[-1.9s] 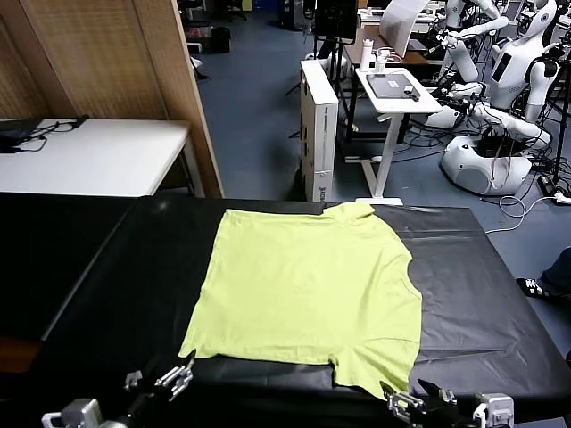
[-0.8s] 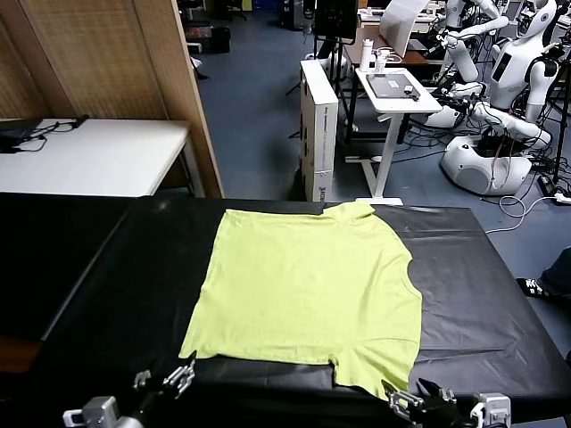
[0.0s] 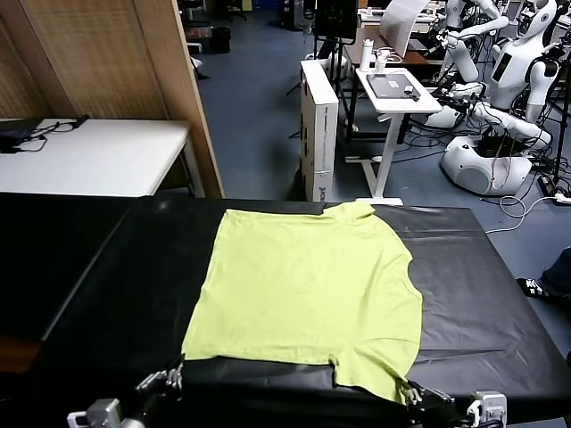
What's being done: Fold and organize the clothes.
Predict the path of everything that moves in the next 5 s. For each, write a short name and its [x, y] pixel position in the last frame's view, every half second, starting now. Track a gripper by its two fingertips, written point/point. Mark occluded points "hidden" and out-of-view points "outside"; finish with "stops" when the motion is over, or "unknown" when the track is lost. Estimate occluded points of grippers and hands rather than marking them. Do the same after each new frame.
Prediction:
lime green T-shirt: [309, 293] [310, 296] [310, 300] [309, 277] [311, 266] stops
left gripper: [181, 356]/[185, 355] [179, 357]/[183, 356] [176, 350]/[179, 350] [177, 313]/[181, 313] [188, 291]/[192, 291] [194, 278]/[197, 278] [203, 271]/[206, 271] [194, 275]/[215, 271] [183, 302]/[217, 299] [186, 307]/[219, 303] [193, 308]/[214, 302]
right gripper: [399, 380]/[404, 380] [403, 383]/[408, 383] [400, 374]/[404, 374] [400, 317]/[404, 317] [400, 277]/[403, 277] [390, 267]/[393, 267] [391, 272]/[394, 272] [385, 272]/[409, 268] [391, 299]/[423, 292] [395, 316]/[427, 308] [404, 316]/[417, 315]

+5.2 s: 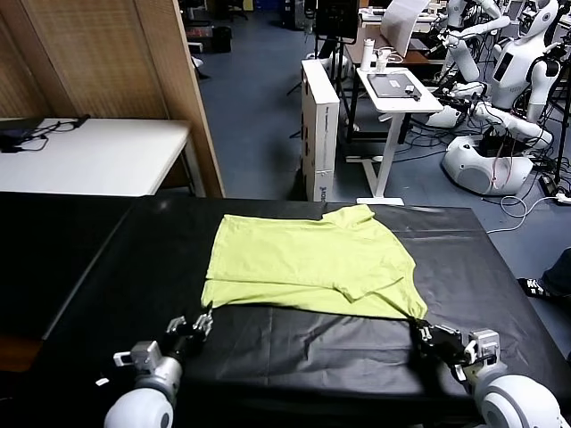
lime green T-shirt: [314, 265] [307, 276] [301, 286] [296, 294] [291, 302] [288, 307] stops
left gripper: [196, 309]/[212, 301] [186, 315]/[195, 311] [174, 324]/[183, 322] [160, 337]/[180, 334] [146, 350]/[177, 347] [139, 344]/[178, 341] [148, 298]/[184, 295] [164, 253]/[196, 254] [182, 243]/[209, 245] [185, 245]/[212, 246] [186, 244]/[212, 245]
right gripper: [407, 317]/[412, 317] [409, 329]/[414, 330] [407, 343]/[415, 342] [400, 357]/[417, 352] [394, 372]/[418, 362] [386, 366]/[420, 350] [375, 303]/[405, 291] [358, 251]/[386, 243] [349, 247]/[373, 240] [344, 249]/[366, 243] [342, 246]/[362, 240]

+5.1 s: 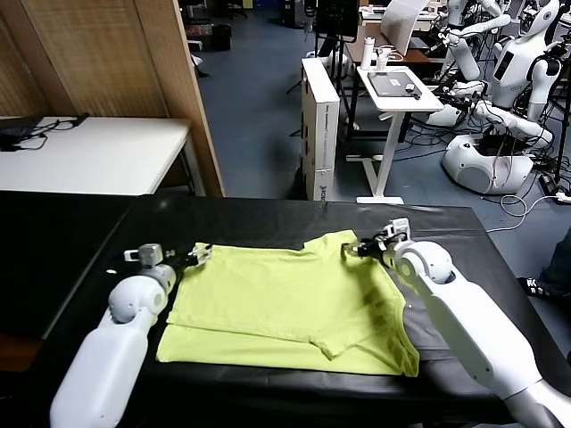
lime green T-shirt: [288, 307] [288, 307] [288, 307] [288, 307] [288, 307] [287, 317] [286, 327] [284, 331] stops
left gripper: [186, 244]/[212, 245] [187, 246]/[213, 246] [192, 248]/[208, 246] [196, 250]/[202, 248] [189, 249]/[192, 249] [177, 265]/[180, 264] [168, 295]/[172, 294] [164, 315]/[168, 314] [143, 317]/[167, 316] [137, 301]/[173, 299] [147, 291]/[176, 290]
right gripper: [342, 245]/[361, 239] [347, 247]/[367, 242] [349, 246]/[362, 243] [352, 243]/[357, 242] [356, 241]/[360, 241] [363, 264]/[367, 263] [367, 302]/[371, 300] [365, 329]/[369, 327] [356, 340]/[371, 325] [363, 315]/[389, 299] [374, 295]/[397, 286]

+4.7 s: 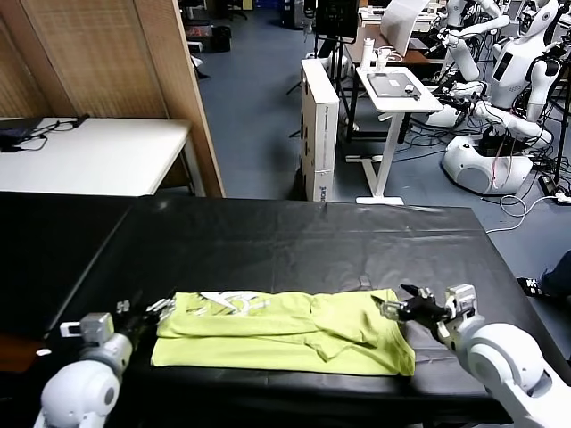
left gripper: [141, 291]/[177, 289] [151, 292]/[176, 290] [162, 293]/[175, 292] [170, 293]/[174, 293] [170, 293]/[174, 293] [167, 289]/[194, 288] [178, 297]/[181, 296] [174, 292]/[177, 292] [156, 295]/[183, 292] [155, 313]/[188, 307] [162, 319]/[187, 315]
right gripper: [371, 296]/[400, 285] [376, 295]/[395, 287] [381, 293]/[391, 289] [385, 292]/[388, 290] [389, 291]/[391, 289] [386, 291]/[389, 289] [386, 291]/[389, 289] [383, 289]/[386, 287] [377, 265]/[402, 259] [383, 255]/[415, 248] [384, 254]/[416, 246]

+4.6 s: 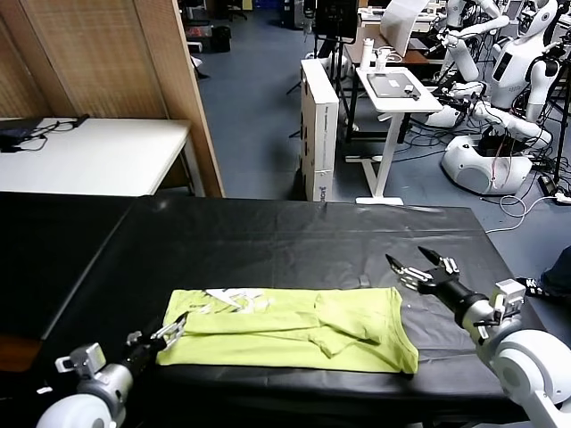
lime green T-shirt: [286, 329] [286, 329] [286, 329] [280, 329] [253, 327] [271, 324] [284, 324] [288, 326] [289, 327] [296, 326] [302, 326]
left gripper: [156, 317]/[189, 311] [164, 320]/[187, 315] [172, 323]/[185, 319] [174, 323]/[178, 321] [151, 314]/[155, 313] [228, 301]/[234, 301] [280, 310]/[285, 309] [299, 316]/[305, 315] [305, 322]/[310, 320] [318, 315]/[324, 314] [330, 310]/[338, 310]
right gripper: [385, 254]/[418, 247] [383, 254]/[415, 246] [381, 254]/[413, 245] [379, 254]/[412, 245] [380, 256]/[413, 248] [392, 255]/[425, 248] [395, 268]/[428, 262] [387, 275]/[419, 268] [383, 276]/[416, 268] stops

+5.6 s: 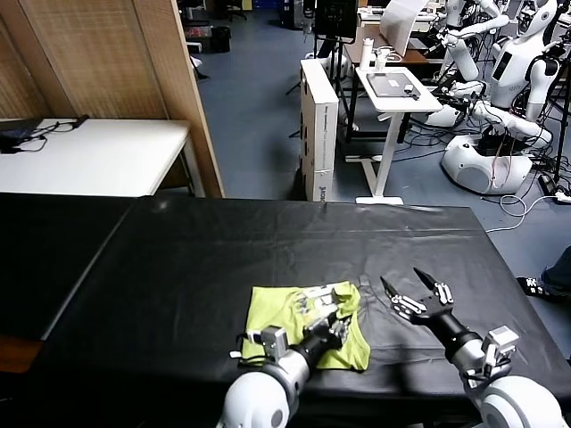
lime green T-shirt: [306, 327] [307, 328] [308, 328] [308, 328] [308, 328] [311, 325] [311, 325] [311, 325] [278, 319] [221, 309] [194, 289]
left gripper: [337, 311]/[352, 315] [284, 295]/[309, 296] [230, 280]/[266, 277] [212, 284]/[251, 280] [206, 289]/[245, 285] [203, 291]/[242, 287] [197, 293]/[236, 289] [215, 306]/[253, 300] [207, 308]/[232, 302] [172, 296]/[177, 295] [179, 267]/[185, 267]
right gripper: [380, 276]/[413, 267] [369, 288]/[400, 275] [357, 299]/[386, 283] [353, 292]/[377, 287] [353, 299]/[368, 294] [364, 288]/[368, 287] [361, 280]/[380, 275] [360, 272]/[390, 263] [360, 272]/[390, 262] [362, 275]/[393, 265] [363, 283]/[393, 273]

